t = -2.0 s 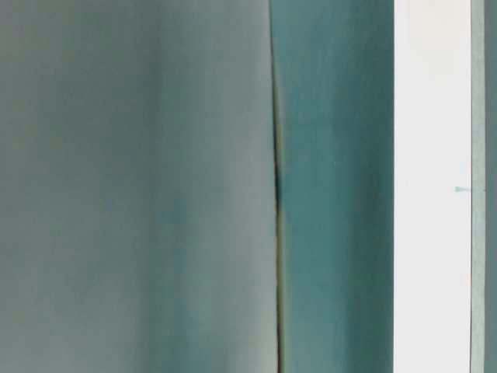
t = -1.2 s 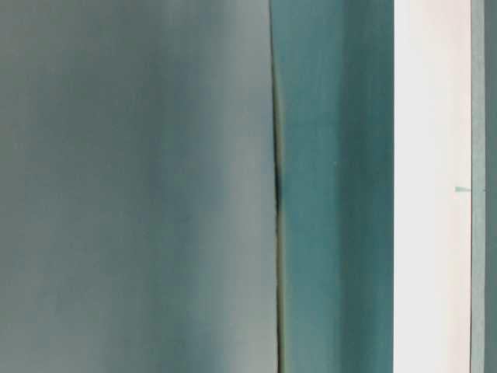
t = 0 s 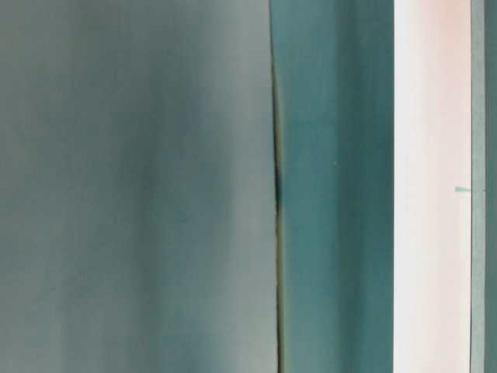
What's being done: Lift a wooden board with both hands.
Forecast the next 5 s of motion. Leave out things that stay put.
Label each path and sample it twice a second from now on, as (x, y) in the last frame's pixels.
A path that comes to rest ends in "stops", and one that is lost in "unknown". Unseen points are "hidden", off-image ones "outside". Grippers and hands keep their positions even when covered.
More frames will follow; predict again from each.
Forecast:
white wooden board: (433, 189) (433, 189) (433, 189) (433, 189) (433, 189) (433, 189) (433, 189) (428, 189) (394, 189) (309, 183) (221, 178)

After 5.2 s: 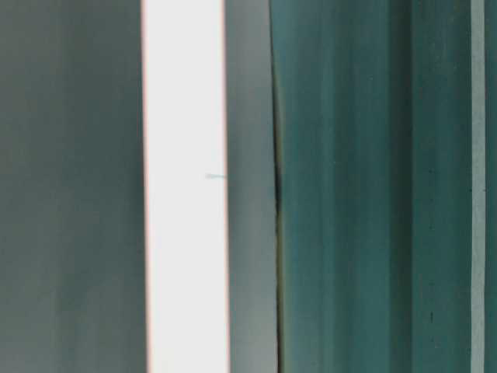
white wooden board: (186, 176) (79, 173) hidden hidden hidden (2, 171) (109, 170) (222, 174) (307, 179) (369, 185) (402, 191)

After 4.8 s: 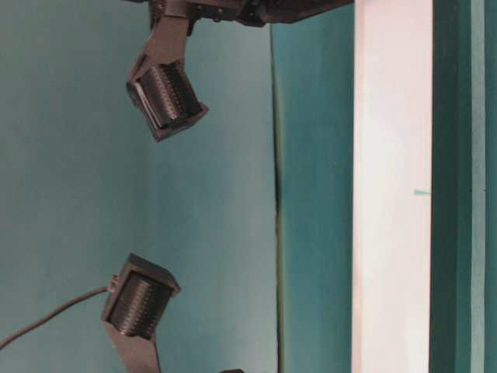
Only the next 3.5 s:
white wooden board: (392, 192) (414, 190) (424, 190) (427, 189) (430, 189) (432, 188) (431, 158) (431, 158)

